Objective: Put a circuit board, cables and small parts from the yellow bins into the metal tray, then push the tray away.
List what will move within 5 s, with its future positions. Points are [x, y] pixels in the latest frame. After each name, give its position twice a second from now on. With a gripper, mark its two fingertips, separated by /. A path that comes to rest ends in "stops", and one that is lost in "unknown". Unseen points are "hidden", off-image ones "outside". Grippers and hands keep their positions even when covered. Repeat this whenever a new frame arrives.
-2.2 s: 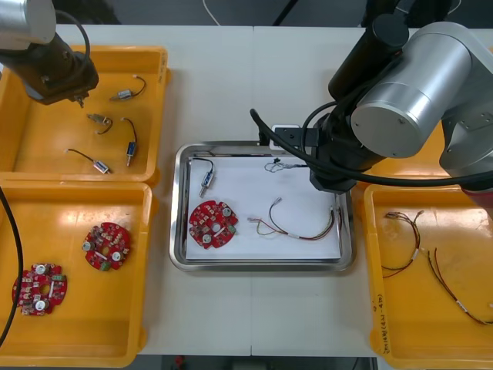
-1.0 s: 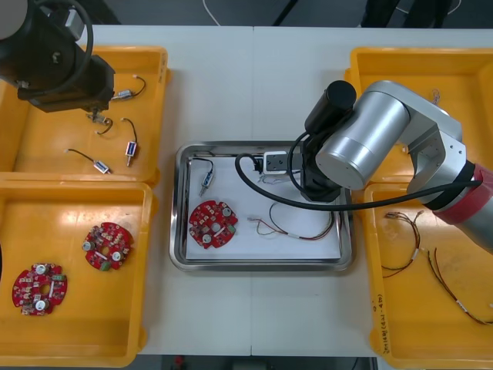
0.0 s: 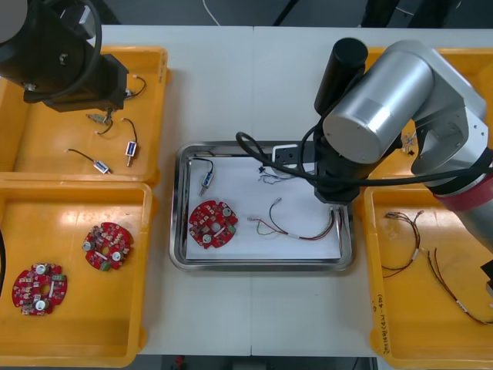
small silver solenoid with wire: [109, 107] [132, 119] [177, 151] [197, 162] [218, 172] [227, 178] [229, 181] stops
robot's left gripper: [119, 107]/[110, 108] [142, 121]/[133, 121] [187, 157]/[178, 156] [224, 166]/[216, 165] [234, 183]/[227, 181] [234, 186]/[227, 184] [243, 188]/[220, 182] [231, 178]/[207, 173] [199, 144]/[173, 142] [132, 132]/[105, 132] [72, 148]/[44, 152]
robot's right gripper: [323, 196]/[324, 172] [325, 160]/[335, 135] [373, 152]/[395, 135] [431, 162]/[459, 157] [472, 186]/outside [485, 201]/outside [487, 208]/outside [487, 207]/outside [484, 203]/outside [455, 215]/[483, 208] [400, 219]/[422, 205]

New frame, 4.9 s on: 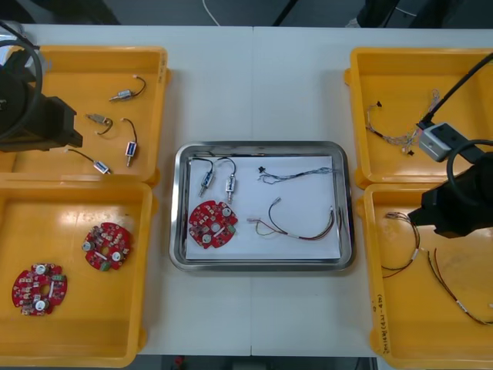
robot's left gripper: [80, 144]/[51, 148] [56, 170]/[27, 174] [38, 192]/[8, 195] [31, 200]/[0, 201] stops
robot's right gripper: [411, 219]/[434, 207] [356, 231]/[373, 210] [312, 250]/[323, 222] [278, 260]/[280, 230] [271, 278]/[271, 249] [262, 279]/[262, 251] [264, 279]/[264, 253] [261, 283]/[261, 256] [262, 283]/[262, 256] [263, 282]/[263, 256] [264, 272]/[264, 264]

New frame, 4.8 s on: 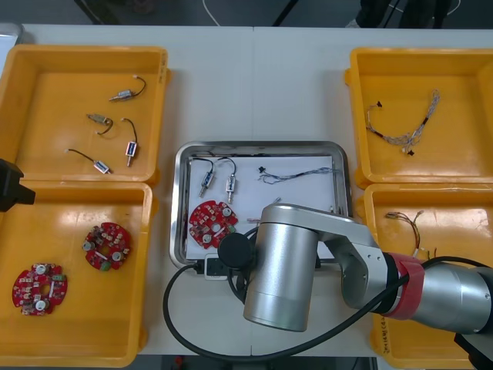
blue and white cable: [297, 174] [297, 174] [291, 169] [292, 153] [300, 136] [298, 127] [295, 117] [294, 105] [293, 95] [292, 82] [292, 71]
small silver solenoid with wire: [230, 181] [230, 181] [225, 176] [227, 162] [236, 142] [235, 133] [233, 120] [232, 108] [232, 98] [231, 85] [232, 76]
metal tray: [262, 206] [262, 206] [257, 199] [260, 183] [267, 163] [266, 154] [262, 141] [260, 127] [259, 116] [258, 103] [258, 92]
round red circuit board: [213, 224] [213, 224] [208, 219] [212, 204] [220, 181] [218, 172] [214, 157] [213, 144] [213, 132] [213, 118] [214, 108]
small silver solenoid with wire: [206, 177] [206, 177] [201, 173] [204, 160] [213, 139] [212, 131] [210, 118] [210, 105] [210, 95] [211, 82] [211, 73]
red, black and yellow cable: [291, 225] [291, 225] [286, 219] [288, 202] [294, 183] [292, 174] [288, 161] [285, 148] [284, 137] [283, 123] [283, 113]
robot's right gripper: [264, 279]/[264, 258] [264, 272]/[264, 263] [260, 264]/[260, 256] [266, 245]/[266, 238] [271, 223]/[271, 216] [270, 213]/[270, 206] [264, 199]/[264, 192] [262, 182]/[262, 176] [261, 171]/[261, 165] [259, 156]/[259, 150] [261, 146]/[261, 140]

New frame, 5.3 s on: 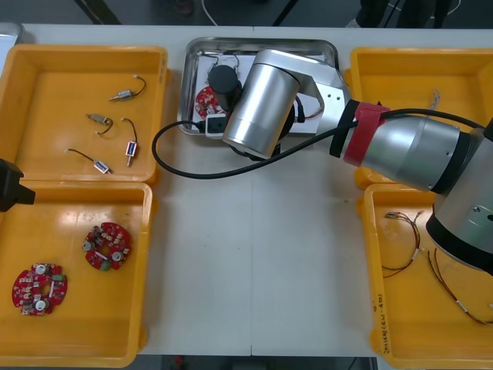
robot's right gripper: [260, 138]/[260, 133] [257, 132]/[257, 127] [256, 129]/[257, 123] [258, 135]/[259, 113] [262, 131]/[266, 107] [280, 126]/[289, 100] [307, 111]/[326, 88] [360, 124]/[384, 109] [431, 152]/[458, 144] [470, 184]/outside [485, 204]/outside

